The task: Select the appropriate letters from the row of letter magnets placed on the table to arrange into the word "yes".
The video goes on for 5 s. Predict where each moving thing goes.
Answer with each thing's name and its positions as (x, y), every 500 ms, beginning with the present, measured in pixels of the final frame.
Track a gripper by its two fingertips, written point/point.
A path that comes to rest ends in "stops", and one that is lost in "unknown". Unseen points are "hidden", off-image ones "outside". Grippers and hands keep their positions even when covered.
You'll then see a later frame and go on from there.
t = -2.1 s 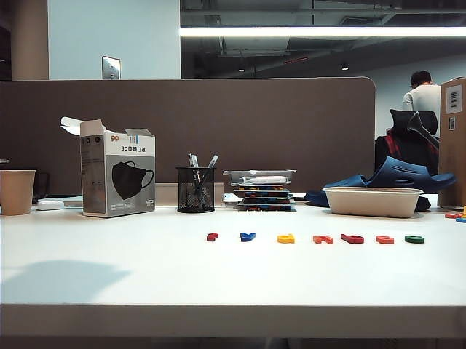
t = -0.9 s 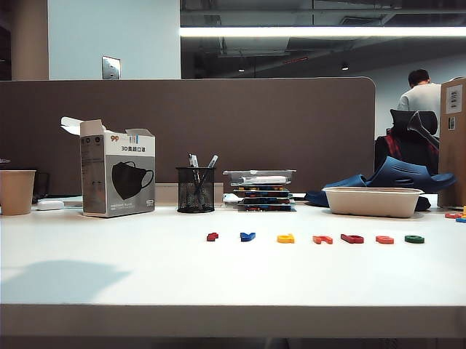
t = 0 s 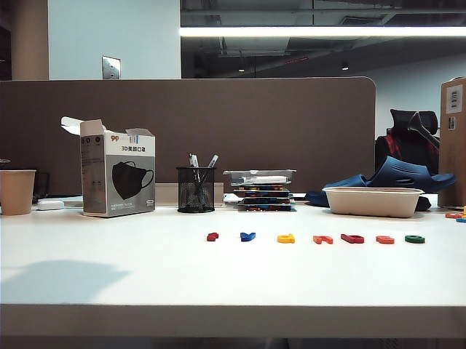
robot's right gripper: outside outside outside outside outside (369, 13)/(370, 14) (332, 49)/(332, 49) (309, 85)/(310, 86) (263, 125)/(264, 125) (235, 175)/(248, 177) (229, 204)/(242, 202)

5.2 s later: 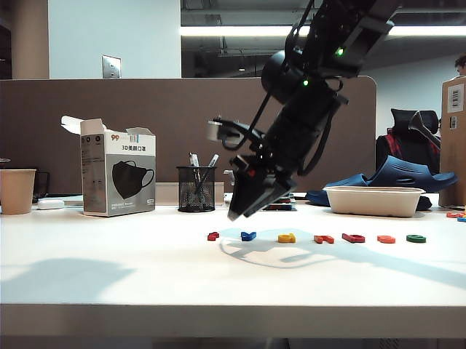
blue letter y magnet: (248, 236) (248, 236) (248, 236) (248, 236) (248, 236) (248, 236) (249, 236) (255, 230) (256, 216) (254, 203) (254, 202)
robot's right gripper: (228, 217)/(242, 214) (229, 223)/(242, 219) (230, 234)/(243, 230) (228, 237)/(240, 233) (230, 238)/(241, 234) (231, 239)/(241, 236) (238, 237)/(241, 236) (242, 235)/(243, 234) (244, 217)/(245, 217) (246, 201)/(247, 201) (241, 204)/(243, 204)

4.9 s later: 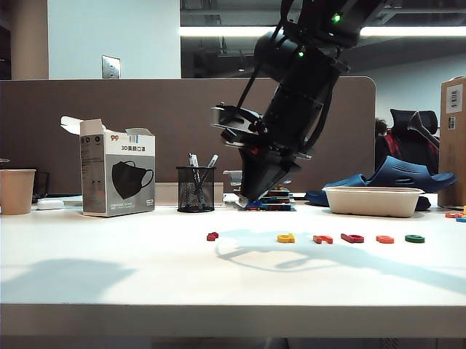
blue letter y magnet: (253, 204) (258, 191) (251, 194) (239, 213) (231, 225) (227, 230) (233, 246) (234, 246) (235, 249) (238, 255) (238, 257)
robot's right gripper: (243, 204)/(244, 204) (247, 190)/(248, 190) (239, 194)/(241, 194) (226, 211)/(229, 211) (219, 232)/(222, 232) (220, 235)/(222, 235) (221, 242)/(224, 242) (223, 241)/(225, 241) (223, 246)/(226, 245) (225, 249)/(230, 249) (220, 246)/(229, 246)

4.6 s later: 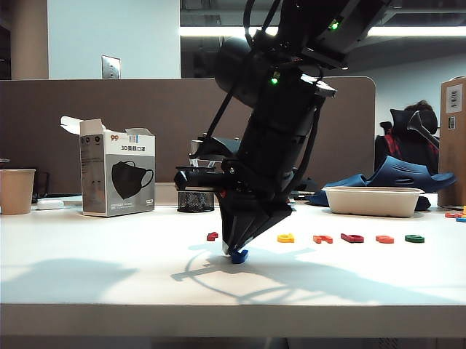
robot's right gripper: (225, 250)/(230, 249) (219, 245)/(228, 245) (219, 197)/(228, 198) (299, 168)/(314, 168) (361, 145)/(383, 144) (400, 155)/(426, 156) (403, 212)/(431, 211) (403, 226)/(430, 225) (403, 237)/(430, 236) (404, 241)/(430, 240) (406, 241)/(426, 240)

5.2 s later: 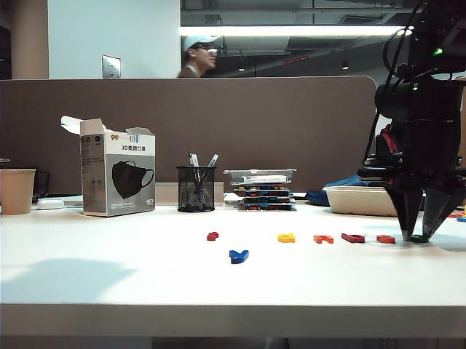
green letter e magnet: (418, 238) (417, 238) (417, 238) (416, 221) (404, 210) (371, 210) (334, 212) (310, 213) (300, 227) (287, 240) (276, 243)
robot's right gripper: (407, 241)/(425, 240) (409, 240)/(422, 240) (409, 240)/(422, 240) (406, 223)/(419, 223) (397, 207)/(410, 209) (359, 209)/(373, 212) (321, 212)/(335, 214) (298, 213)/(313, 214) (290, 231)/(306, 232) (273, 241)/(289, 242) (270, 244)/(286, 245)

